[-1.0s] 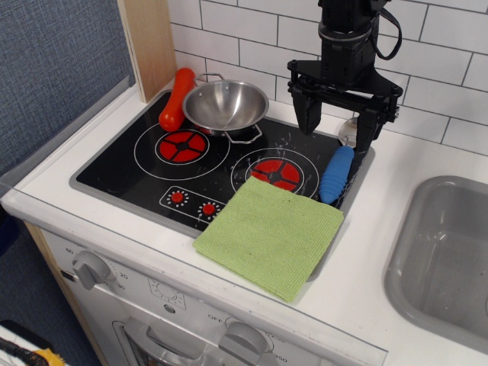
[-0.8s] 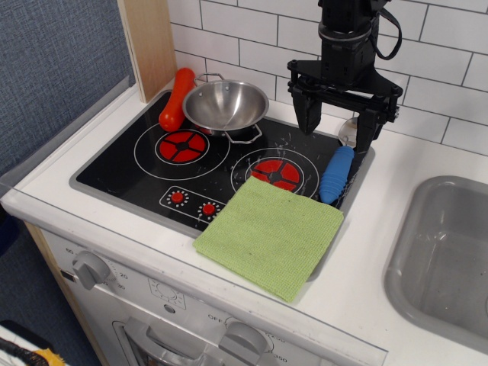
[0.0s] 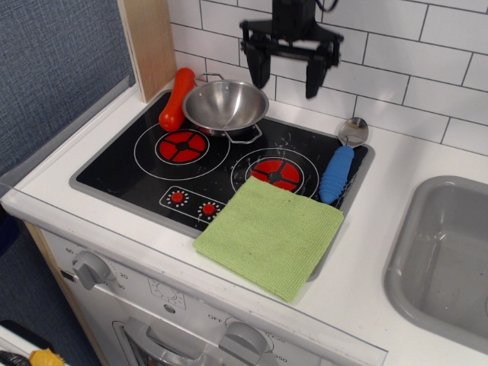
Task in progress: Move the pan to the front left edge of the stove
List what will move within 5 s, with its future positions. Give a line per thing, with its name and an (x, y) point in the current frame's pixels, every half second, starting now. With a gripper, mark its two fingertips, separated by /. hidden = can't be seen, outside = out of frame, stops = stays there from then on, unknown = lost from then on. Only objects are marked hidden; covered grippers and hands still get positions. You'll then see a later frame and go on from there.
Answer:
silver metal pan: (226, 108) (226, 108) (226, 108) (230, 106) (238, 104) (195, 101) (105, 122) (100, 144) (98, 158) (107, 159) (116, 160)
black robot gripper: (259, 88)/(310, 98) (239, 97)/(287, 106) (237, 124)/(284, 133) (251, 118)/(277, 127) (268, 106)/(280, 113) (229, 108)/(240, 111) (142, 132)/(150, 133) (131, 153)/(141, 158) (127, 166)/(138, 173) (133, 161)/(159, 173) (139, 156)/(181, 174)

